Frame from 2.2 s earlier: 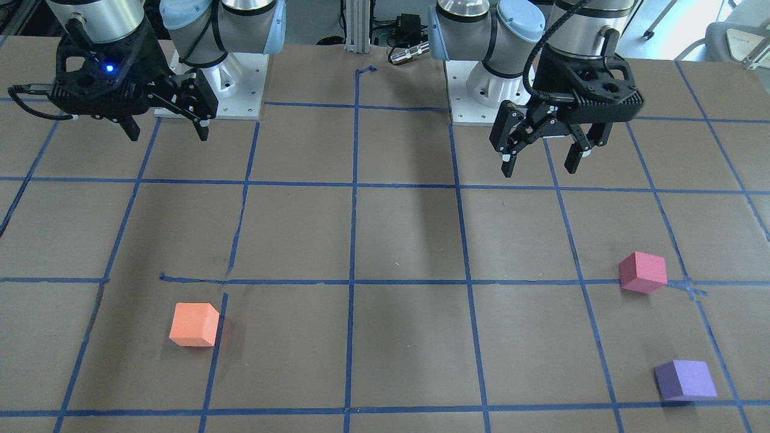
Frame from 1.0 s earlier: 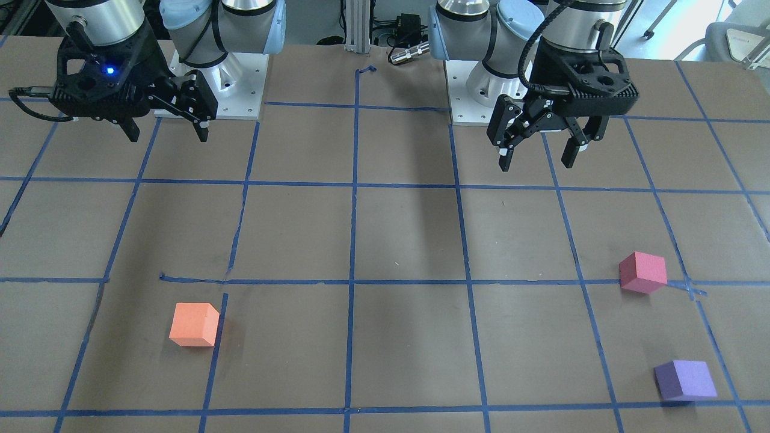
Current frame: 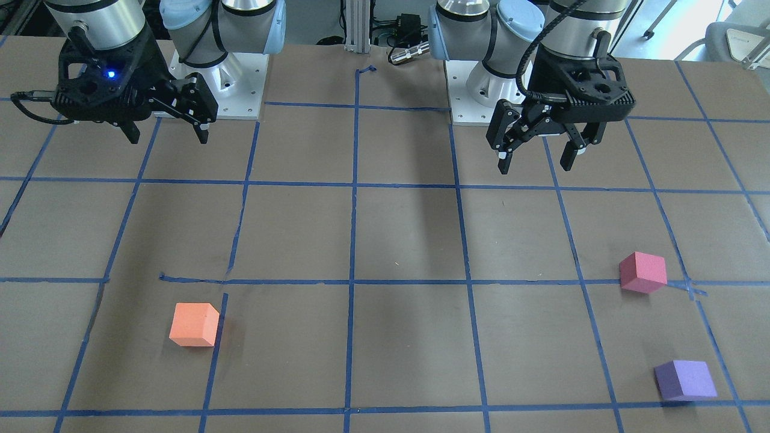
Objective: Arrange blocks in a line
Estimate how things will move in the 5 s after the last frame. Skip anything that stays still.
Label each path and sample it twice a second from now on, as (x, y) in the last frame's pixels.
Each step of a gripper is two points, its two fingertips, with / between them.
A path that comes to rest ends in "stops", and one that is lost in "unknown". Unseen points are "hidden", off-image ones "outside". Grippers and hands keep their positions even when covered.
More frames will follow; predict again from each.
robot's right gripper: (204, 141)/(140, 141) (188, 146)/(123, 142) (187, 173)/(124, 170) (189, 232)/(127, 233) (196, 285)/(139, 287) (197, 313)/(146, 311) (201, 325)/(153, 319) (217, 330)/(169, 326) (226, 330)/(177, 327) (227, 328)/(179, 325) (220, 330)/(183, 328)

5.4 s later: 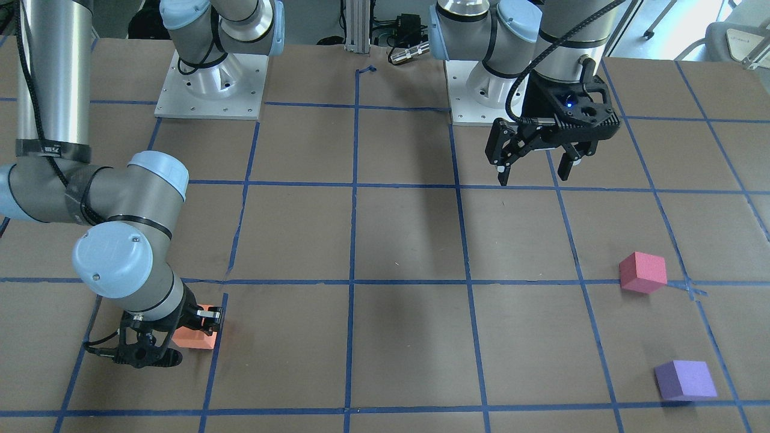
orange block: (195, 327) (250, 326) (304, 325) (349, 325) (363, 327) (372, 329) stops
robot's left gripper: (558, 178)/(504, 183) (557, 179)/(503, 183) (556, 180)/(502, 185) (559, 177)/(505, 182) (556, 183)/(503, 187) (539, 188)/(488, 192) (528, 186)/(477, 187) (512, 196)/(461, 195) (489, 215)/(435, 211) (453, 269)/(399, 261) (415, 315)/(364, 306)
robot's right gripper: (211, 331)/(182, 329) (241, 331)/(211, 329) (311, 325)/(283, 324) (369, 327)/(342, 326) (383, 326)/(357, 326) (386, 327)/(361, 327) (402, 322)/(354, 323) (367, 293)/(313, 294) (271, 236)/(209, 238) (227, 195)/(166, 196) (212, 187)/(147, 187)

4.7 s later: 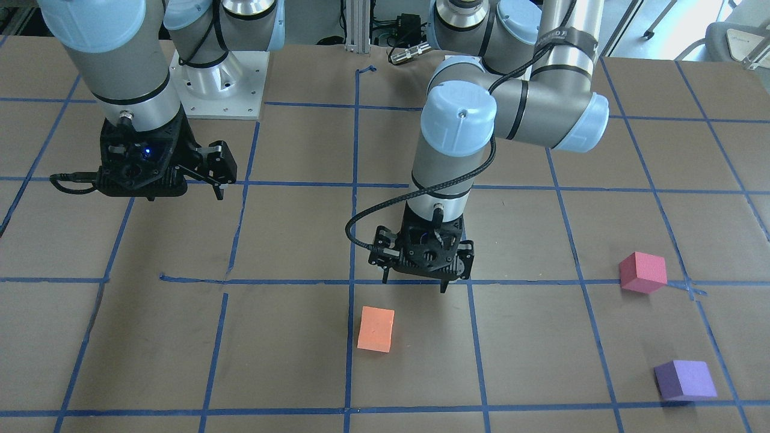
orange block: (375, 330) (375, 330) (375, 330) (454, 325) (552, 320) (651, 315) (683, 306) (678, 309) (665, 316) stops
robot's left gripper: (439, 288)/(386, 280) (409, 323)/(360, 314) (399, 337)/(353, 330) (392, 335)/(365, 332) (487, 344)/(459, 348) (654, 322)/(630, 329) (698, 306)/(674, 308) (678, 313)/(656, 315) (670, 322)/(648, 323) (668, 325)/(643, 326) (675, 298)/(635, 299)
robot's right gripper: (220, 196)/(157, 197) (210, 180)/(144, 179) (210, 165)/(144, 165) (225, 160)/(161, 163) (226, 151)/(163, 154) (225, 144)/(162, 146) (221, 145)/(157, 147) (220, 145)/(157, 147) (219, 144)/(156, 146) (216, 144)/(151, 144) (209, 145)/(144, 144)

